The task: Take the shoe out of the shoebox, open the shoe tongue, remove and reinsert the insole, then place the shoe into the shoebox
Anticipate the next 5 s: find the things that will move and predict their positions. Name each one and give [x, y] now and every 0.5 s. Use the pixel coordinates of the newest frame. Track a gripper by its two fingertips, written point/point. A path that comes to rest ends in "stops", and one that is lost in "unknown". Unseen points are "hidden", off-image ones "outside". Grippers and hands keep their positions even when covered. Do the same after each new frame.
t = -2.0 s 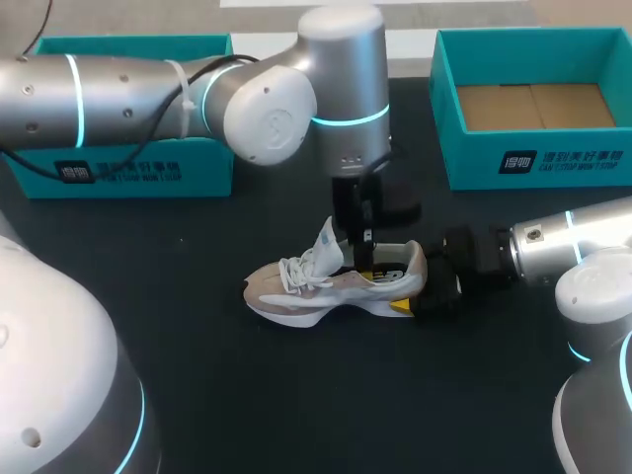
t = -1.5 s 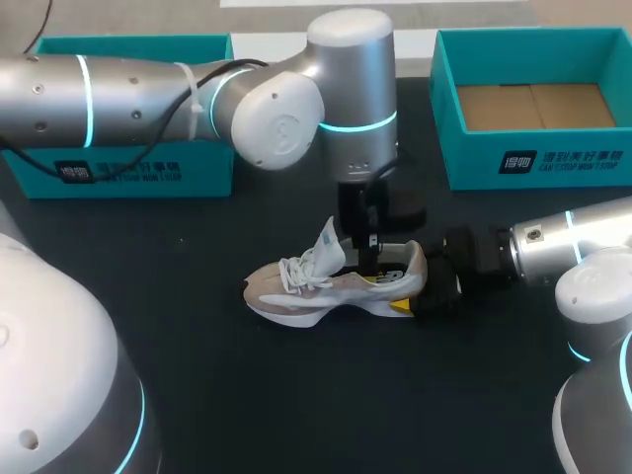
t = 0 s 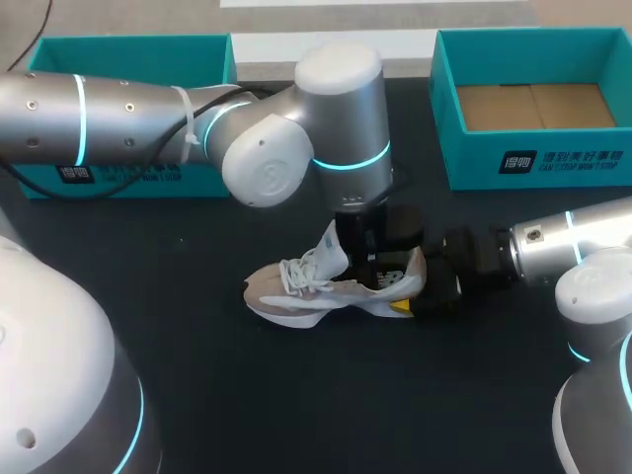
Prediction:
blue and black insole: [334, 287] [334, 287] [334, 287] [333, 284] [333, 279] [337, 271] [352, 264] [360, 262] [365, 262] stops
robot's left gripper: [371, 289]/[371, 299] [371, 284]/[371, 300] [370, 289]/[370, 291] [361, 282]/[361, 283] [351, 268]/[352, 269] [355, 256]/[355, 257] [375, 248]/[375, 249] [395, 253]/[396, 255] [386, 249]/[390, 272] [389, 248]/[394, 270] [395, 248]/[400, 270]

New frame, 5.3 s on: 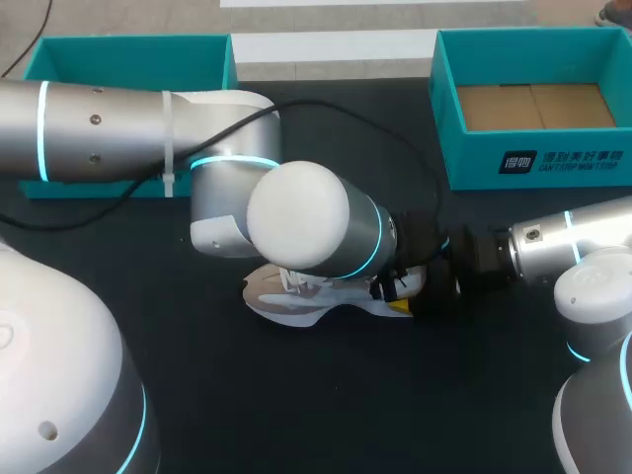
blue and black insole: [367, 262] [368, 259] [389, 242] [412, 217] [413, 180] [398, 162] [385, 151] [381, 142] [387, 148] [392, 154] [393, 156]
robot's left gripper: [397, 253]/[401, 268] [400, 255]/[400, 258] [422, 234]/[423, 237] [445, 202]/[446, 205] [443, 148]/[444, 149] [412, 138]/[413, 139] [405, 124]/[406, 125] [401, 78]/[401, 78] [416, 75]/[417, 73] [415, 91]/[415, 89] [412, 95]/[413, 94]

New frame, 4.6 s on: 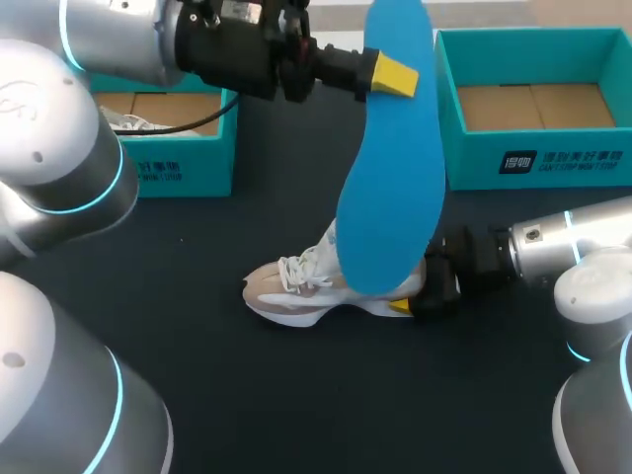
robot's right gripper: [390, 308]/[390, 271] [390, 311]/[389, 269] [393, 312]/[392, 270] [400, 310]/[399, 268] [417, 307]/[418, 266] [430, 291]/[430, 250] [426, 289]/[427, 249] [416, 286]/[418, 245] [415, 288]/[415, 244] [415, 289]/[415, 244] [416, 275]/[415, 231]

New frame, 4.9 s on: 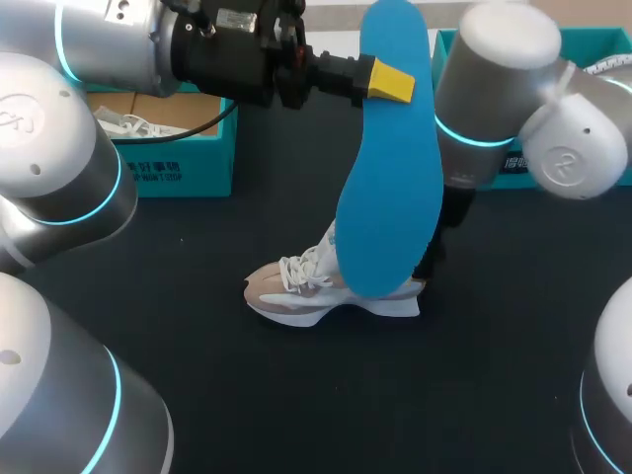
beige and white sneaker: [337, 281] [337, 281] [337, 281] [336, 282] [334, 284] [336, 270] [337, 257] [345, 254] [353, 257] [357, 267] [357, 271]
robot's right gripper: [415, 283]/[414, 239] [401, 254]/[399, 211] [377, 269]/[375, 226] [369, 280]/[369, 248] [370, 268]/[370, 266] [373, 267]/[374, 266] [376, 262]/[378, 261] [377, 260]/[378, 259] [381, 281]/[383, 281] [385, 290]/[387, 291] [382, 294]/[385, 295]

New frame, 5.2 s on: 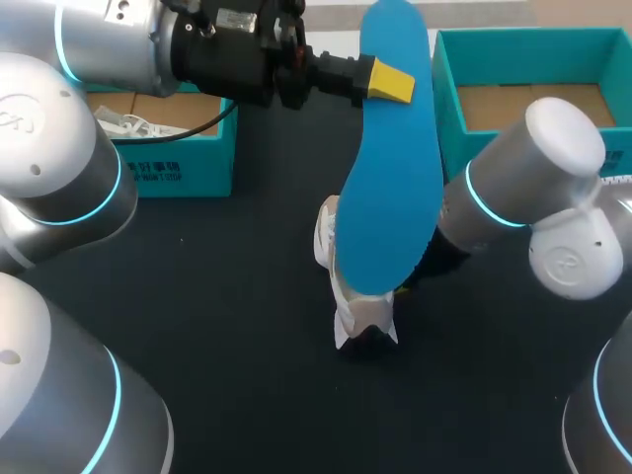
blue and black insole: [392, 158] [392, 158] [392, 158] [392, 158] [392, 158] [392, 158] [387, 146] [376, 135] [367, 130] [349, 153] [334, 192]
robot's left gripper: [411, 97]/[411, 95] [411, 97]/[411, 95] [411, 97]/[411, 95] [411, 97]/[411, 95] [411, 97]/[411, 95] [411, 97]/[411, 95] [404, 98]/[404, 97] [384, 116]/[384, 117] [374, 121]/[374, 124] [354, 154]/[354, 157] [330, 202]/[330, 205]
robot's right gripper: [373, 291]/[387, 293] [362, 280]/[401, 287] [370, 262]/[405, 272] [382, 235]/[404, 252] [421, 211]/[425, 239] [428, 189]/[428, 221] stops

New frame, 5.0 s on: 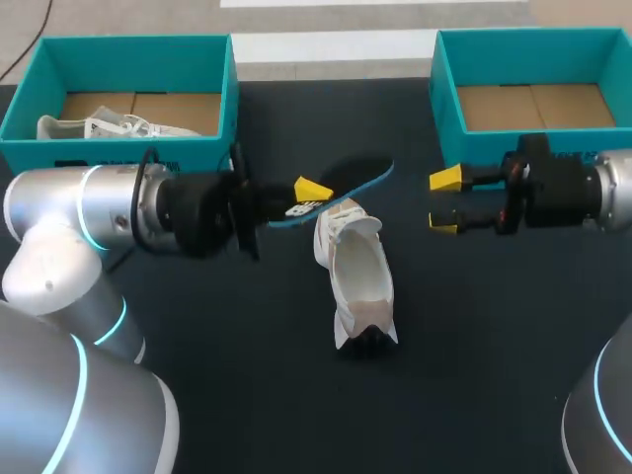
blue and black insole: [334, 192] [331, 192] [341, 196] [347, 208] [358, 211] [366, 203] [373, 203] [378, 212] [381, 225] [378, 235] [376, 230]
robot's left gripper: [330, 202]/[330, 205] [327, 219]/[327, 221] [342, 225]/[341, 226] [354, 240]/[354, 242] [368, 241]/[368, 243] [382, 236]/[381, 238] [376, 234]/[374, 244] [347, 212]/[336, 248] [340, 199]/[318, 237] [357, 182]/[321, 218] [359, 167]/[306, 196]
robot's right gripper: [429, 190]/[429, 222] [417, 165]/[417, 204] [391, 152]/[395, 192] [378, 156]/[381, 194] [367, 171]/[368, 188] [364, 180]/[364, 186] [368, 187]/[368, 189] [374, 195]/[374, 196] [377, 208]/[377, 210] [373, 217]/[373, 219] [370, 213]/[370, 215]

